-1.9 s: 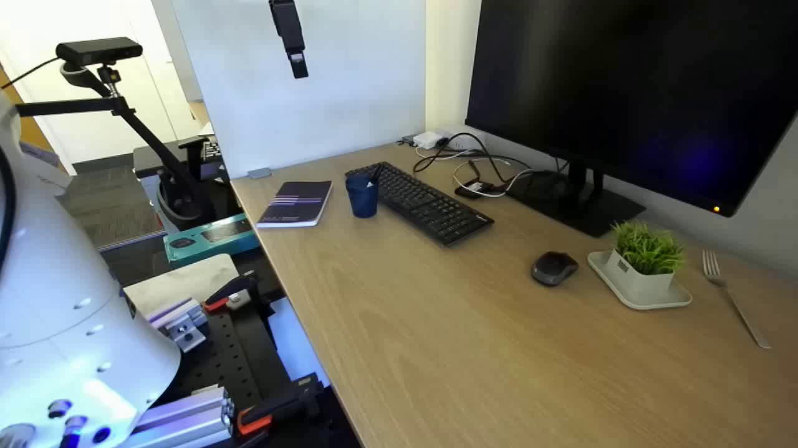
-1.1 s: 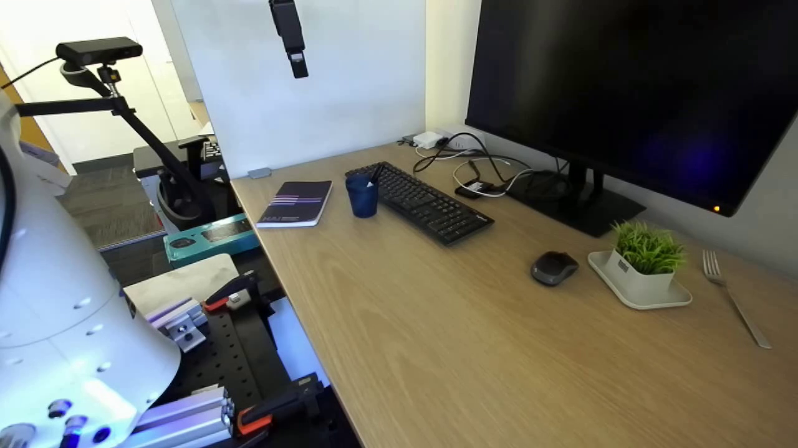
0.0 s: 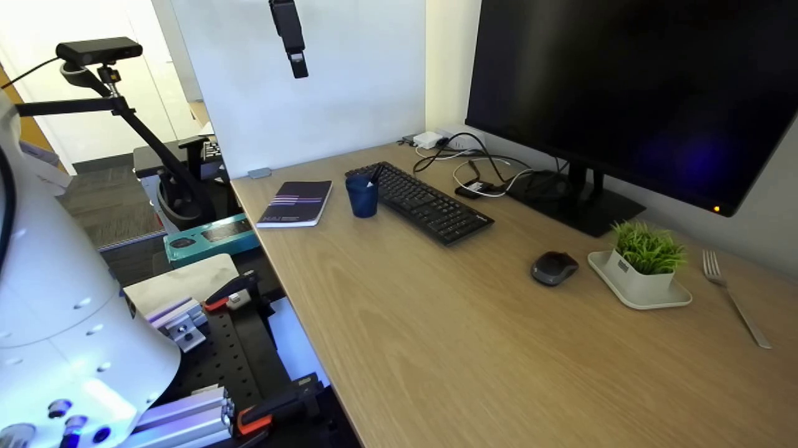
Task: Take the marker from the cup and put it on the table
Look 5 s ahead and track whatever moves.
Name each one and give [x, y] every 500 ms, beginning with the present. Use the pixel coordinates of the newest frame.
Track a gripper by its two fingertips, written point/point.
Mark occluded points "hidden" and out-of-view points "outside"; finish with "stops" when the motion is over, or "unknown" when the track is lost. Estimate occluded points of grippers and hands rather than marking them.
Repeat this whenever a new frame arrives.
gripper: [302, 76]/[294, 60] [302, 76]/[294, 60] [302, 76]/[294, 60] [302, 76]/[294, 60] [302, 80]/[293, 66] [313, 97]/[304, 86] [328, 120]/[319, 110] [348, 142]/[338, 134] [367, 149]/[357, 143] [374, 166]/[365, 159] [382, 176]/[373, 168]

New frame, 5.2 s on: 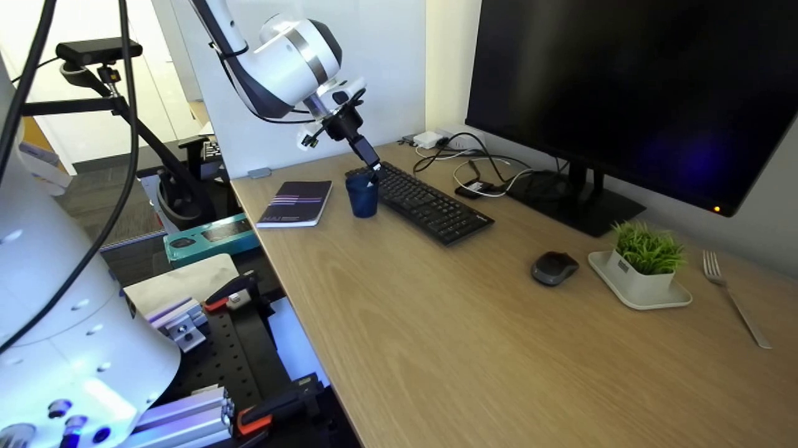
white marker with black cap: [368, 188] [366, 187] [364, 187] [363, 180] [360, 158] [357, 143] [354, 139] [359, 163] [358, 189] [361, 201] [365, 209]
gripper: [384, 177]/[375, 170] [384, 179]/[379, 175] [381, 179]/[380, 178] [383, 176]/[382, 175] [381, 152]/[380, 151] [375, 121]/[374, 121] [379, 123]/[378, 122] [392, 156]/[390, 154] [393, 186]/[391, 182] [391, 195]/[387, 190] [384, 199]/[379, 196]

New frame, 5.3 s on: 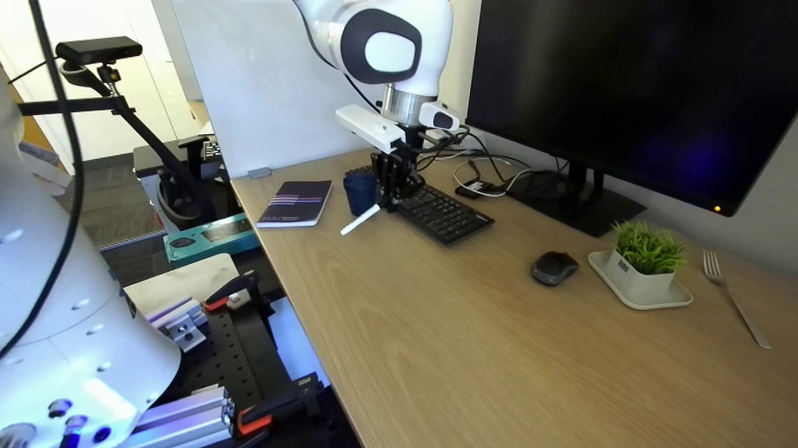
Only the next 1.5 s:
white marker with black cap: [367, 214] [378, 243] [385, 257] [384, 258]
gripper: [391, 212]/[387, 209] [404, 242]/[400, 239] [407, 255]/[401, 249] [418, 261]/[398, 241]

